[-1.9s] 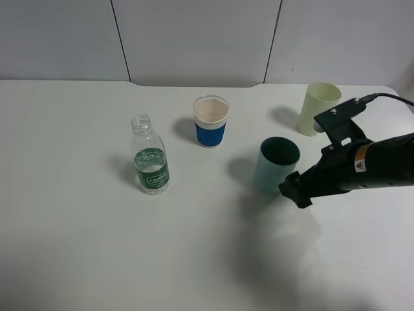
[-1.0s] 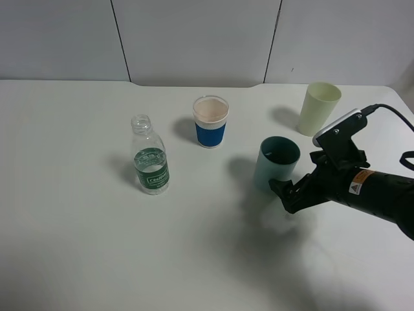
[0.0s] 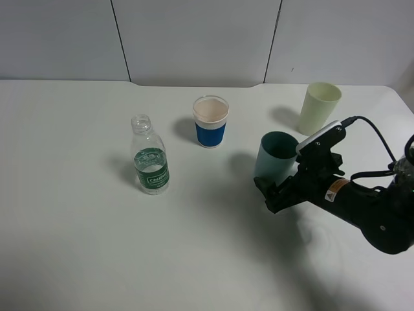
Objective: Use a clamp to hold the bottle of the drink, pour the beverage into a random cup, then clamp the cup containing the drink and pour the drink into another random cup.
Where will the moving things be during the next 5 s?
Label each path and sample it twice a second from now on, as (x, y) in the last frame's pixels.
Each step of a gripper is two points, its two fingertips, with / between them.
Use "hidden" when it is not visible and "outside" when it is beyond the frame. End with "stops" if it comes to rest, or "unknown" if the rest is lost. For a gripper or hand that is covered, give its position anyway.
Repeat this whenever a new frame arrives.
teal cup: (276, 159) (275, 160) (274, 159) (286, 139) (290, 118) (278, 93) (268, 72) (251, 66) (234, 61) (234, 54) (236, 50)
black robot gripper: (256, 179)/(298, 155) (253, 175)/(292, 155) (252, 169)/(287, 153) (262, 149)/(297, 134) (264, 128)/(299, 114) (255, 104)/(286, 89) (250, 86)/(274, 66) (238, 84)/(255, 57) (226, 83)/(237, 48) (228, 79)/(235, 40) (232, 76)/(237, 35)

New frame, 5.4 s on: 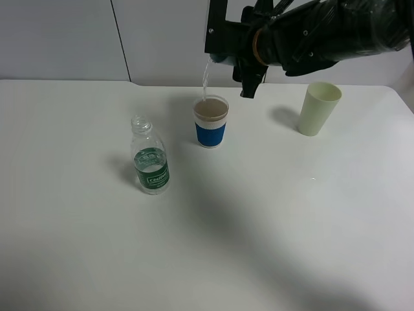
teal cup: (237, 47) (238, 46) (238, 45) (239, 45) (239, 45) (239, 45) (240, 45) (241, 41) (239, 34) (222, 54) (235, 101)
black robot gripper: (235, 75)/(238, 31) (237, 74)/(238, 29) (240, 73)/(237, 27) (244, 73)/(236, 26) (249, 73)/(233, 26) (254, 71)/(230, 27) (258, 68)/(229, 28) (229, 60)/(248, 29) (216, 40)/(250, 26) (199, 67)/(232, 49) (210, 116)/(246, 98)

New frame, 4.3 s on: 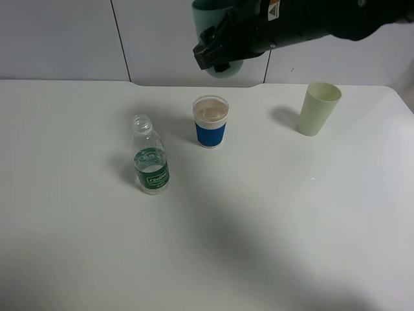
teal cup: (218, 36) (230, 84) (243, 132) (241, 150) (241, 162) stops
black robot gripper: (195, 50)/(227, 31) (206, 98)/(241, 80) (217, 146)/(255, 130) (217, 160)/(256, 145) (218, 170)/(256, 155) (225, 169)/(266, 155) (232, 169)/(277, 154) (238, 168)/(287, 153) (279, 118)/(315, 104) (320, 66)/(344, 53) outside

